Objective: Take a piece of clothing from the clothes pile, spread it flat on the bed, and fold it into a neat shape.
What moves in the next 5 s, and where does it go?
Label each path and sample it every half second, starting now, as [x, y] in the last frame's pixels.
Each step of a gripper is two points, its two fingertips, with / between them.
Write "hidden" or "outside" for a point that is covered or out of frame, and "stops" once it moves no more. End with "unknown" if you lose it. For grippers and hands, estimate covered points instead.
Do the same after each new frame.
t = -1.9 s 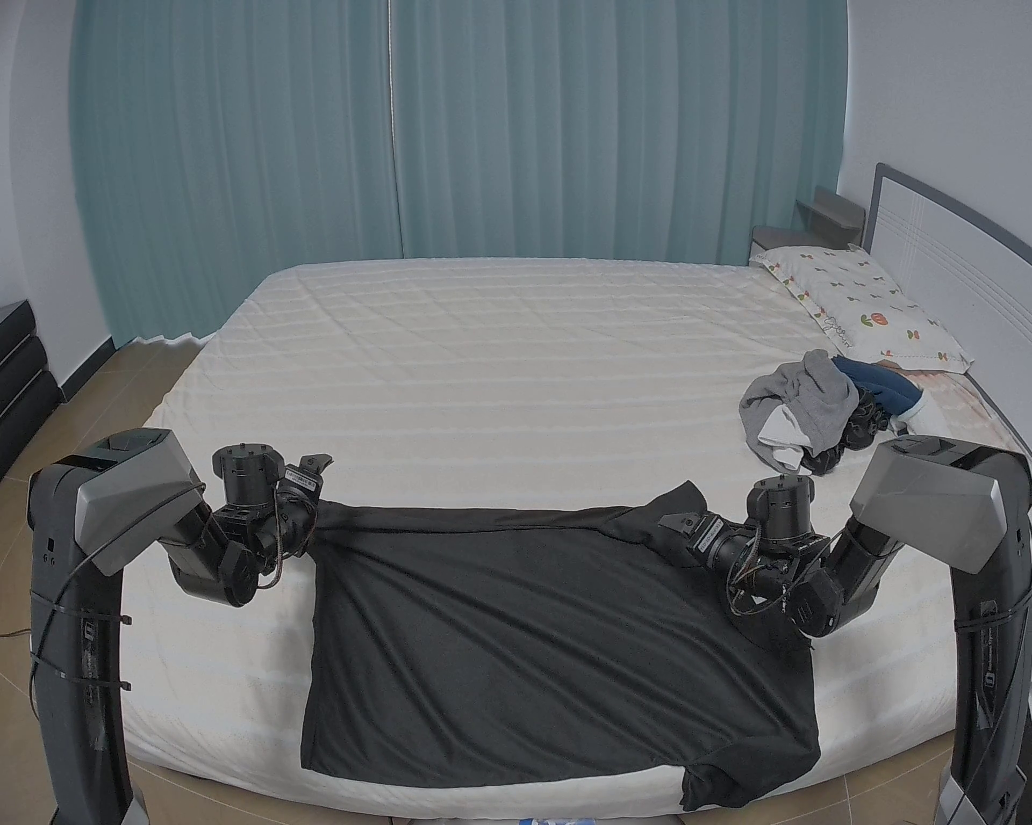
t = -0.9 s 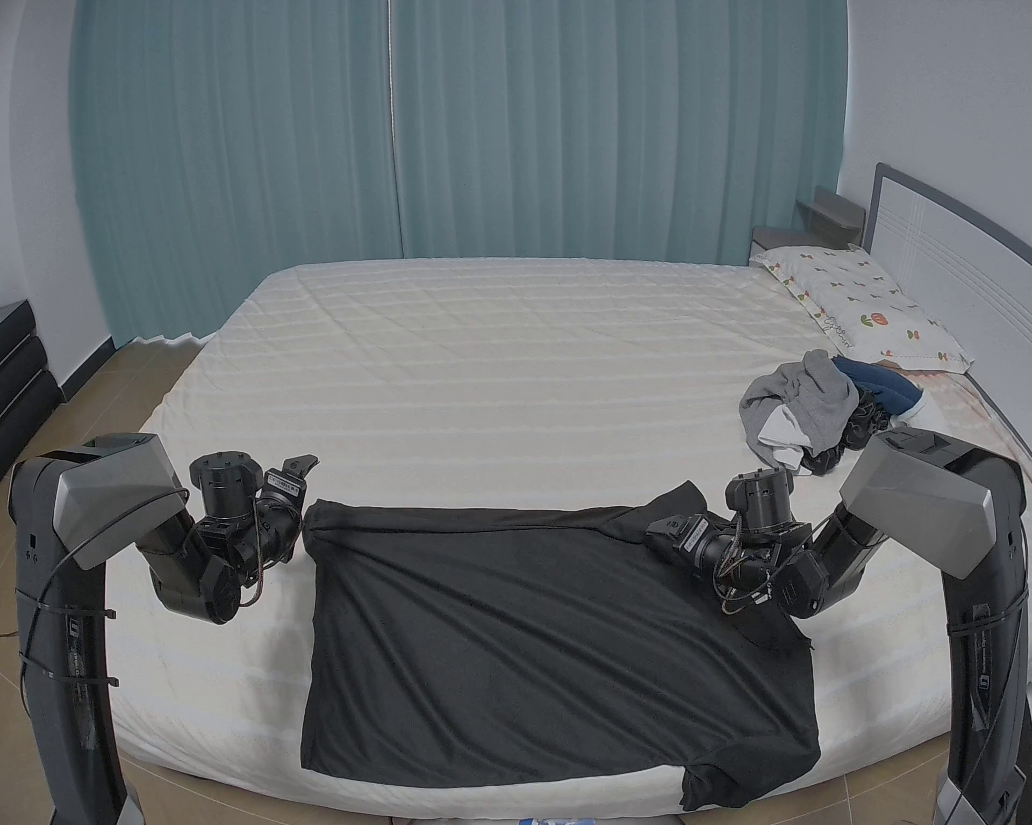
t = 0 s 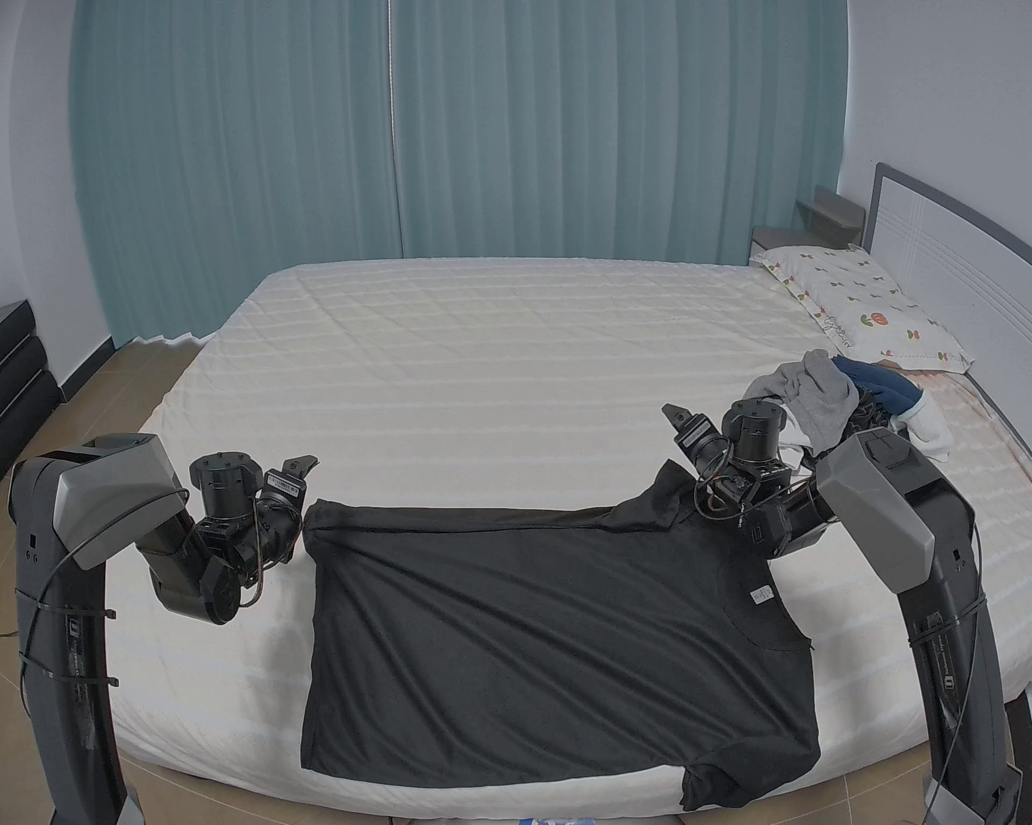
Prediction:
robot's right gripper: [672, 404]/[705, 449] [681, 441]/[717, 481] [650, 467]/[691, 506] [627, 496]/[671, 533] [614, 424]/[654, 465] [642, 396]/[680, 434] [684, 420]/[725, 453] [685, 452]/[729, 480] [709, 476]/[711, 478] [730, 459]/[732, 461] [742, 455]/[745, 457]

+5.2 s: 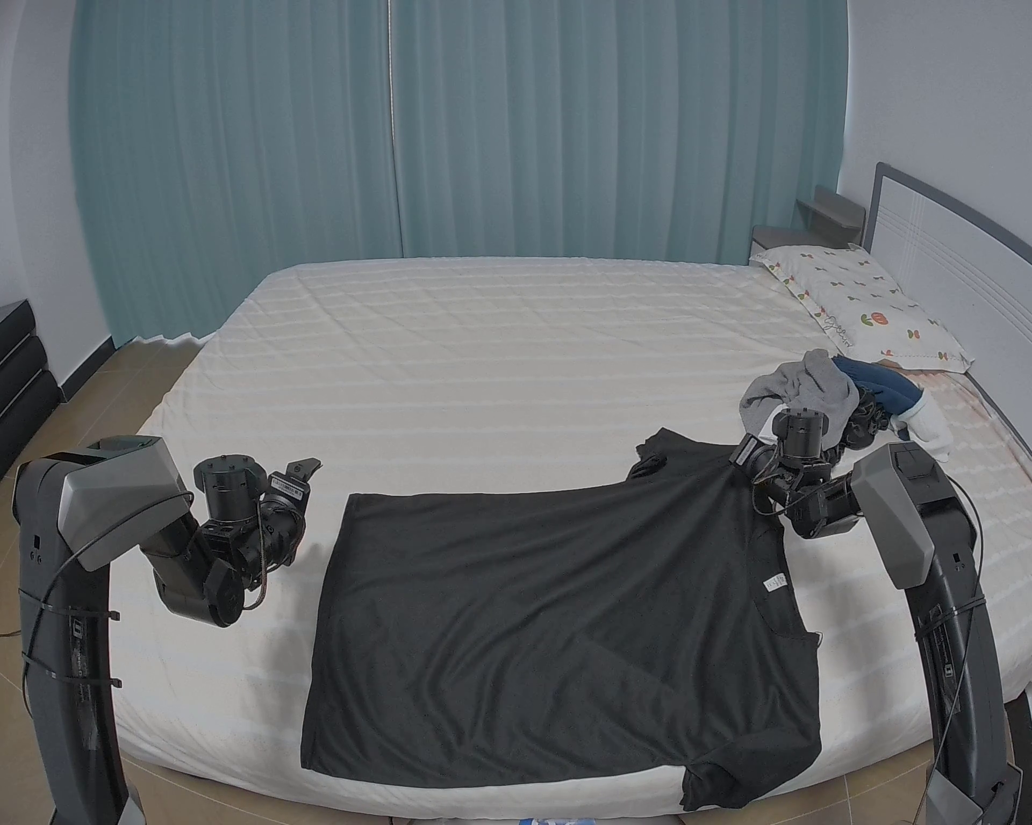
black T-shirt: [574, 628] [577, 628] [576, 628] [576, 620] [577, 601] [577, 581] stops
robot's left gripper: [302, 524]/[318, 464] [302, 524]/[318, 464] [303, 529]/[318, 469] [307, 542]/[324, 481] [316, 597]/[343, 535] [325, 645]/[357, 584] [320, 644]/[355, 586] [307, 669]/[355, 625] [312, 693]/[367, 658] [326, 689]/[376, 666] [334, 691]/[337, 690]
robot's right gripper: [749, 445]/[752, 447] [754, 445]/[758, 448] [738, 447]/[778, 481] [762, 500]/[799, 541] [782, 555]/[810, 596] [774, 629]/[809, 658] [768, 650]/[806, 675] [793, 671]/[795, 672] [812, 671]/[815, 671] [812, 673]/[814, 674] [813, 683]/[815, 684]

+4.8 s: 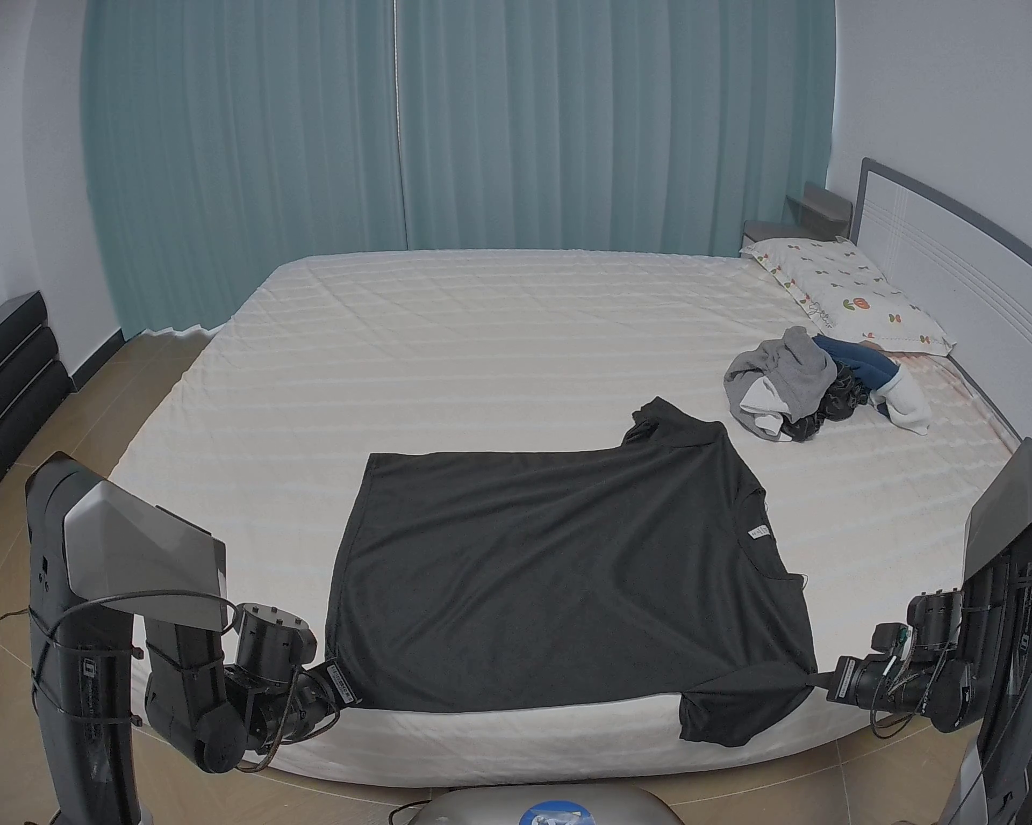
black T-shirt: [580, 577] [580, 578] [580, 582] [579, 583] [579, 583] [579, 593] [580, 621] [580, 624] [580, 628] [580, 633] [580, 638]
robot's left gripper: [343, 681]/[346, 680] [320, 697]/[324, 696] [313, 704]/[317, 703] [314, 709]/[319, 708] [288, 697]/[354, 678] [289, 676]/[351, 649] [291, 668]/[349, 636] [295, 662]/[352, 628] [299, 656]/[353, 619] [305, 619]/[357, 578] [313, 530]/[360, 484]
robot's right gripper: [812, 673]/[815, 674] [821, 677]/[823, 677] [825, 678]/[827, 678] [819, 683]/[824, 683] [801, 654]/[842, 669] [788, 608]/[816, 647] [776, 601]/[799, 646] [771, 607]/[795, 652] stops

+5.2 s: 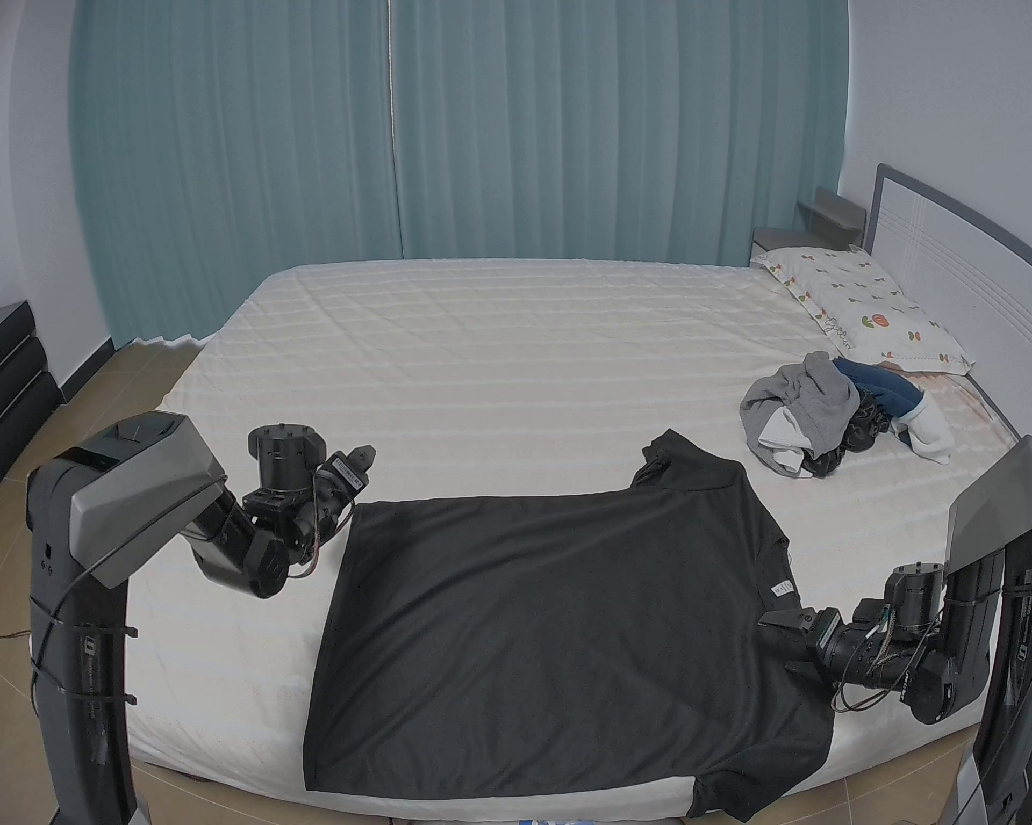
black T-shirt: [580, 640] [580, 640] [580, 640] [578, 638] [576, 637] [576, 636] [576, 636] [575, 600] [574, 563] [559, 553] [544, 552]
robot's left gripper: [325, 497]/[370, 451] [341, 515]/[383, 475] [354, 512]/[373, 493] [349, 494]/[351, 491] [343, 488]/[346, 486] [334, 498]/[354, 474] [317, 517]/[346, 463] [310, 567]/[342, 509] [319, 607]/[354, 550] [333, 612]/[369, 556] [318, 620]/[358, 568]
robot's right gripper: [766, 613]/[790, 657] [762, 615]/[787, 659] [762, 615]/[787, 658] [762, 615]/[787, 658] [762, 615]/[787, 659] [761, 615]/[786, 659] [762, 615]/[787, 659] [763, 615]/[788, 660] [769, 605]/[793, 650] [785, 586]/[807, 633] [784, 590]/[806, 636]

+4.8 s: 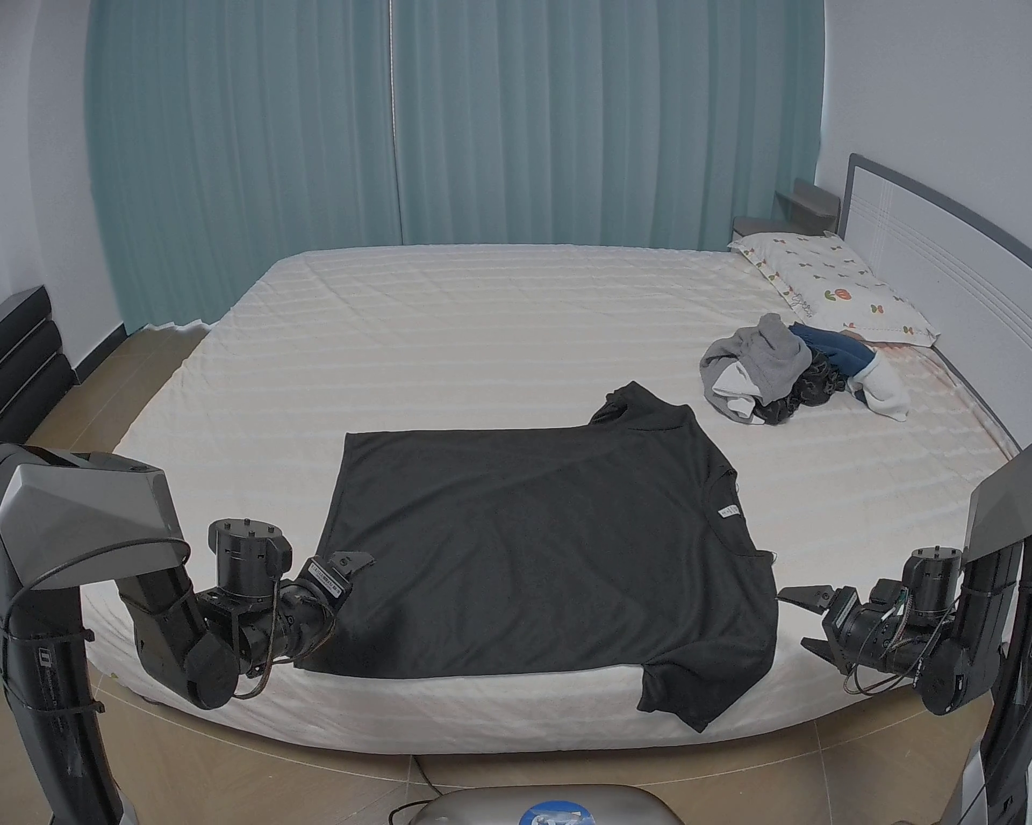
robot's left gripper: [332, 614]/[369, 558] [293, 632]/[340, 595] [272, 648]/[324, 625] [274, 654]/[328, 636] [282, 651]/[335, 637] [282, 651]/[335, 639] [299, 651]/[302, 650] [298, 641]/[301, 639] [296, 629]/[299, 627] stops
robot's right gripper: [785, 587]/[807, 633] [782, 593]/[804, 639] [776, 603]/[799, 648] [773, 610]/[797, 654] [772, 611]/[796, 655] [772, 611]/[796, 655] [775, 605]/[800, 647] [769, 612]/[800, 647] [740, 594]/[776, 626] [745, 586]/[748, 589] [746, 535]/[749, 538]

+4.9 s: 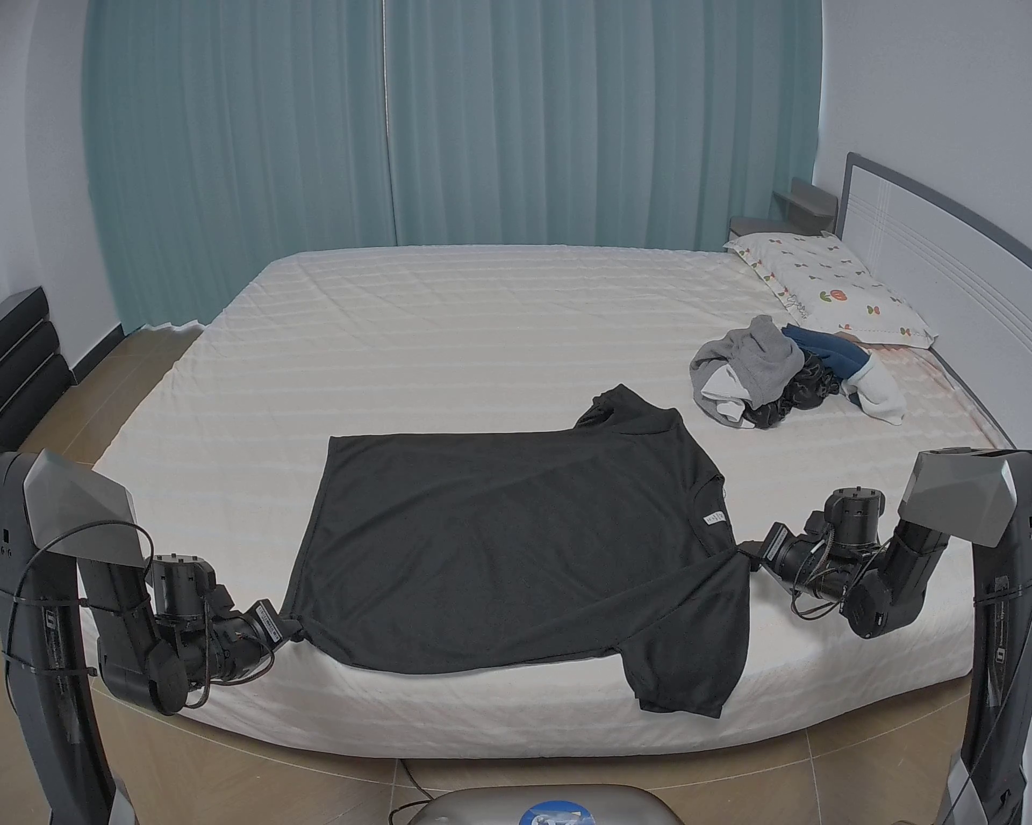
black T-shirt: [531, 549] [531, 548] [531, 548] [531, 548] [531, 548] [532, 548] [534, 549] [534, 555] [534, 564] [534, 573] [533, 585]
robot's left gripper: [296, 626]/[299, 624] [296, 626]/[299, 623] [296, 625]/[299, 623] [296, 625]/[299, 623] [296, 624]/[299, 622] [295, 621]/[297, 619] [284, 611]/[286, 609] [281, 630]/[284, 628] [274, 657]/[277, 657] [261, 674]/[264, 674] [254, 689]/[258, 689]
robot's right gripper: [747, 539]/[748, 541] [741, 523]/[770, 558] [733, 591]/[766, 611] [712, 616]/[748, 632] [714, 617]/[744, 628] [750, 630]/[753, 631] [756, 639]/[758, 639] [769, 658]/[771, 659] [777, 672]/[779, 672] [787, 692]/[790, 691] [795, 706]/[798, 705]

